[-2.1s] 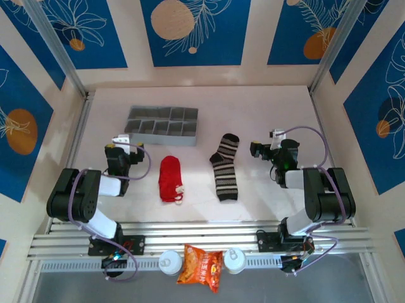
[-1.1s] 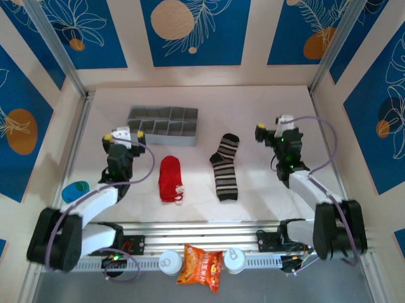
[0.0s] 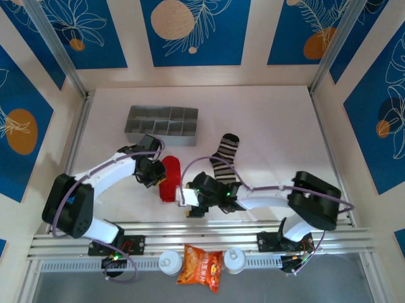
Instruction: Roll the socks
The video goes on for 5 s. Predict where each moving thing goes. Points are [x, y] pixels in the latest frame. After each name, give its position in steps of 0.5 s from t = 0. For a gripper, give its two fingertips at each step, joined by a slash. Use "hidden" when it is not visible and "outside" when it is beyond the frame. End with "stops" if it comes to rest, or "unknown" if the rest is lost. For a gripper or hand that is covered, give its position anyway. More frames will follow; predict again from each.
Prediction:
red sock: [170, 180] [172, 179] [176, 176] [179, 179] [179, 183] [183, 182] stops
robot's left gripper: [162, 181]/[163, 180] [166, 183]/[166, 183] [170, 180]/[171, 179] [161, 179]/[170, 171] [162, 199]/[169, 190] [168, 204]/[176, 194] [174, 200]/[179, 193] [174, 200]/[174, 200] [174, 200]/[174, 200] [174, 200]/[174, 200] [171, 203]/[174, 197]
robot's right gripper: [187, 209]/[187, 190] [177, 202]/[177, 190] [181, 196]/[181, 191] [180, 197]/[180, 196] [182, 200]/[182, 200] [182, 197]/[182, 197] [182, 198]/[182, 198] [190, 207]/[193, 197] [185, 209]/[187, 195] [183, 205]/[185, 196] [185, 197]/[185, 197]

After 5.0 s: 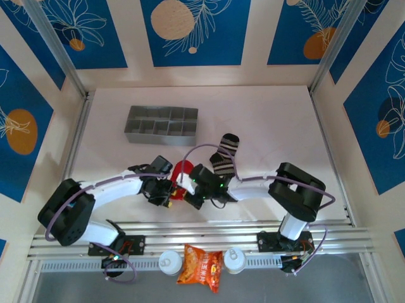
red sock: [182, 181] [184, 174] [185, 174] [185, 174] [185, 175] [183, 176] [184, 176] [188, 177] [191, 178] stops
robot's left gripper: [171, 203]/[174, 196] [169, 194]/[174, 186] [174, 192]/[180, 185] [175, 189]/[178, 184] [173, 188]/[175, 186] [171, 189]/[172, 187] [168, 190]/[172, 186] [162, 192]/[170, 179] [175, 194]/[182, 184] [175, 194]/[183, 186] [182, 190]/[189, 181]
robot's right gripper: [186, 196]/[186, 196] [187, 190]/[187, 190] [187, 189]/[187, 189] [187, 189]/[187, 189] [191, 200]/[195, 188] [183, 198]/[184, 185] [181, 190]/[181, 189] [188, 191]/[188, 191] [191, 191]/[191, 191] stops

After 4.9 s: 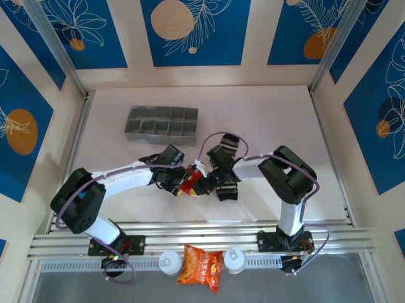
robot's left gripper: [182, 189]/[189, 179] [182, 192]/[187, 186] [182, 192]/[183, 192] [178, 197]/[178, 197] [177, 197]/[178, 197] [175, 197]/[177, 195] [167, 188]/[175, 178] [178, 194]/[185, 185] [182, 193]/[182, 193] [182, 196]/[182, 196] [180, 196]/[181, 196]
robot's right gripper: [192, 192]/[192, 192] [192, 192]/[192, 192] [191, 193]/[192, 192] [188, 203]/[191, 190] [186, 204]/[187, 193] [185, 197]/[185, 196] [190, 196]/[190, 195] [189, 194]/[189, 193] [188, 196]/[189, 194] [190, 203]/[193, 189] [188, 198]/[189, 193]

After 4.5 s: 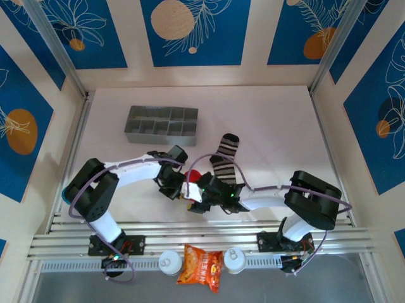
red sock: [192, 186] [192, 184] [192, 183] [195, 181] [197, 181] [196, 182] [187, 189] [182, 192] [181, 191] [183, 189] [186, 187]
robot's left gripper: [182, 196]/[182, 196] [180, 196]/[181, 196] [170, 198]/[179, 187] [175, 189]/[183, 180] [185, 189]/[191, 183] [187, 187]/[188, 186] [172, 200]/[173, 199] [175, 201]/[176, 200] [173, 200]/[176, 198] [163, 192]/[172, 180] [176, 196]/[183, 186]
robot's right gripper: [190, 203]/[193, 189] [188, 198]/[189, 193] [191, 195]/[191, 194] [196, 191]/[197, 191] [195, 189]/[196, 189] [193, 191]/[193, 190] [184, 204]/[186, 193] [185, 206]/[187, 195] [185, 199]/[185, 199] [188, 197]/[188, 196] [189, 192]/[189, 192]

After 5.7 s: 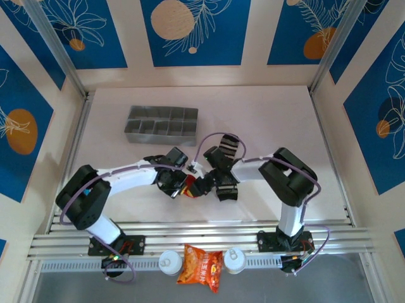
robot's left gripper: [183, 191]/[184, 190] [184, 192]/[184, 191] [184, 193]/[185, 192] [169, 198]/[178, 187] [166, 193]/[173, 182] [178, 193]/[183, 186] [184, 189]/[186, 186] [182, 193]/[184, 191] [182, 195]/[184, 193] [178, 196]/[182, 191] [170, 195]/[181, 181]
robot's right gripper: [189, 193]/[191, 191] [193, 200]/[197, 188] [189, 198]/[191, 189] [188, 194]/[188, 193] [191, 192]/[191, 192] [192, 190]/[192, 189] [191, 191]/[192, 189] [195, 204]/[199, 193] [190, 201]/[193, 190] [189, 196]/[190, 194] [191, 190]/[191, 189]

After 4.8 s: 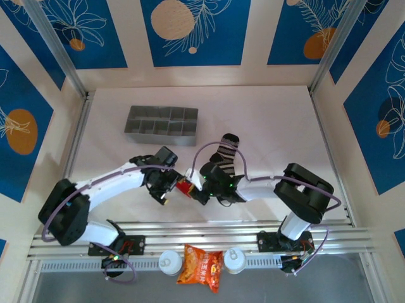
red sock: [185, 188] [189, 186] [190, 186] [186, 193] [183, 196] [182, 196] [181, 196] [188, 158] [190, 134] stops
robot's left gripper: [168, 199]/[180, 184] [177, 192]/[185, 180] [184, 187]/[189, 181] [185, 188]/[185, 187] [177, 194]/[178, 193] [177, 194]/[178, 193] [176, 192]/[178, 191] [154, 158]/[170, 139] [141, 169]/[158, 153] [126, 169]/[142, 157] [126, 169]/[143, 158]
robot's right gripper: [190, 192]/[191, 191] [193, 186]/[193, 186] [193, 186]/[194, 186] [196, 194]/[202, 187] [188, 203]/[194, 189] [184, 202]/[189, 188] [183, 194]/[183, 193] [193, 180]/[195, 178] [193, 130]/[195, 129] [190, 133]/[193, 134] [190, 132]/[192, 133]

